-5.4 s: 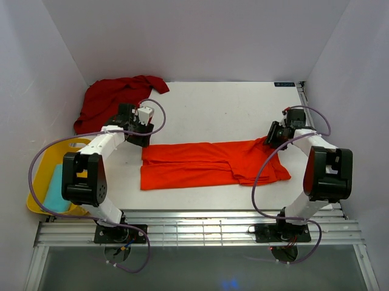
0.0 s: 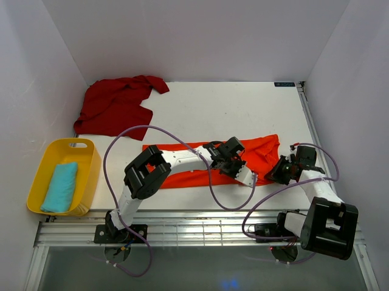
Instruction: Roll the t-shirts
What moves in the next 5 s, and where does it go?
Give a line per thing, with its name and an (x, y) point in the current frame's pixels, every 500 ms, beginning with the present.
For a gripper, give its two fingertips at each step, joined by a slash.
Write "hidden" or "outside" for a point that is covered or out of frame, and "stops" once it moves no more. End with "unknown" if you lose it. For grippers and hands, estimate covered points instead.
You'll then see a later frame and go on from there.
robot's left gripper: (236, 173)/(236, 173) (236, 170)/(236, 170) (237, 167)/(237, 167) (236, 167)/(230, 178) (229, 158)/(226, 169) (167, 141)/(171, 147) (154, 144)/(160, 149) (152, 144)/(159, 149) (152, 145)/(158, 149) (152, 145)/(158, 149) (150, 140)/(157, 145)
robot's right gripper: (266, 176)/(266, 176) (269, 170)/(269, 170) (266, 176)/(266, 176) (266, 173)/(272, 178) (272, 152)/(272, 152) (269, 140)/(269, 140) (271, 128)/(271, 128) (265, 129)/(265, 129) (266, 151)/(266, 151) (272, 148)/(272, 148) (274, 147)/(274, 147)

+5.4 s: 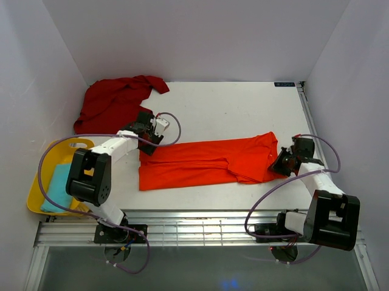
bright red t-shirt: (212, 162) (212, 161) (212, 160) (212, 159) (211, 157) (211, 156) (211, 155) (211, 153) (211, 152) stops
robot's left gripper: (145, 148)/(151, 152) (140, 151)/(147, 155) (140, 157)/(147, 161) (143, 162)/(150, 167) (143, 163)/(150, 168) (144, 164)/(152, 169) (144, 165)/(152, 169) (138, 159)/(147, 163) (137, 158)/(146, 163) (128, 157)/(137, 165) (126, 160)/(135, 167)
robot's right gripper: (269, 168)/(269, 168) (263, 159)/(263, 159) (248, 117)/(248, 117) (242, 104)/(243, 105) (255, 102)/(259, 105) (251, 108)/(251, 108) (243, 96)/(246, 100) (256, 97)/(263, 102) (226, 148)/(235, 149) (204, 191)/(211, 186) (194, 198)/(200, 188)

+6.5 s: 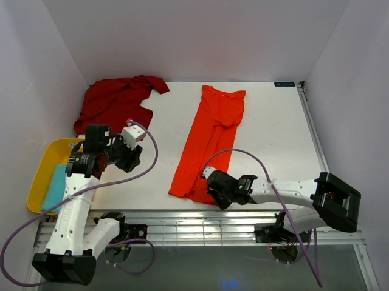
robot's left gripper: (132, 153)/(140, 162) (172, 174)/(174, 185) (181, 190)/(176, 202) (179, 190)/(173, 201) (179, 194)/(175, 201) (178, 197)/(178, 197) (180, 196)/(180, 196) (186, 178)/(186, 178) (184, 168)/(184, 168) (186, 165)/(186, 165) (185, 162)/(185, 166)
robot's right gripper: (218, 204)/(218, 204) (218, 209)/(226, 202) (219, 208)/(225, 200) (213, 197)/(218, 187) (225, 216)/(223, 204) (220, 211)/(218, 201) (218, 202)/(218, 202) (222, 190)/(222, 190) (222, 178)/(222, 177) (221, 180)/(225, 172) (218, 175)/(221, 170)

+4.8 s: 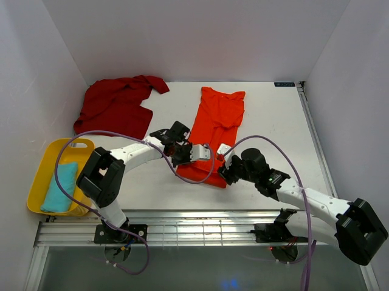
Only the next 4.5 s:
bright red t-shirt: (213, 139) (213, 139) (213, 139) (213, 139) (213, 139) (213, 138) (214, 138) (214, 138) (211, 148) (210, 149)
robot's left gripper: (186, 164)/(186, 164) (182, 156)/(184, 163) (179, 151)/(181, 157) (183, 163)/(183, 170) (184, 160)/(184, 168) (182, 175)/(179, 185) (182, 170)/(180, 179) (181, 173)/(181, 173) (181, 188)/(181, 188) (183, 177)/(183, 177)
robot's right gripper: (217, 173)/(222, 164) (220, 176)/(221, 173) (222, 178)/(222, 178) (222, 173)/(222, 173) (221, 169)/(222, 167) (219, 179)/(222, 170) (223, 190)/(226, 181) (223, 184)/(223, 184) (226, 194)/(226, 194) (228, 188)/(228, 188)

